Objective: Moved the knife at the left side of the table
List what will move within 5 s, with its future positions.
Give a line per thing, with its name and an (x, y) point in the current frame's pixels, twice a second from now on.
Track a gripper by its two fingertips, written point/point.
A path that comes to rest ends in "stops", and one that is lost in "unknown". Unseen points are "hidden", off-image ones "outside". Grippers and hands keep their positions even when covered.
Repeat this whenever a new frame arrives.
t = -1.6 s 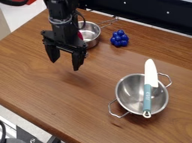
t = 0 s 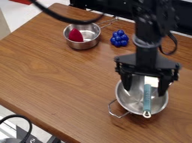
toy knife with teal handle and white blade: (149, 86) (149, 86) (149, 86) (146, 81) (142, 73) (132, 64) (102, 51) (97, 64) (93, 76) (90, 89) (89, 91)
black robot gripper: (127, 90)/(161, 96) (128, 94)/(161, 99) (127, 97)/(156, 102) (127, 95)/(150, 99) (126, 88)/(143, 91) (119, 80)/(131, 83) (86, 63)/(94, 67) (80, 73)/(88, 79) (74, 79)/(85, 88) (69, 86)/(82, 97) (59, 73)/(77, 84)

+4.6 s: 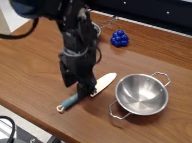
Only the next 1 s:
black robot gripper: (68, 87)/(81, 99) (57, 69)/(76, 81) (56, 59)/(78, 67)

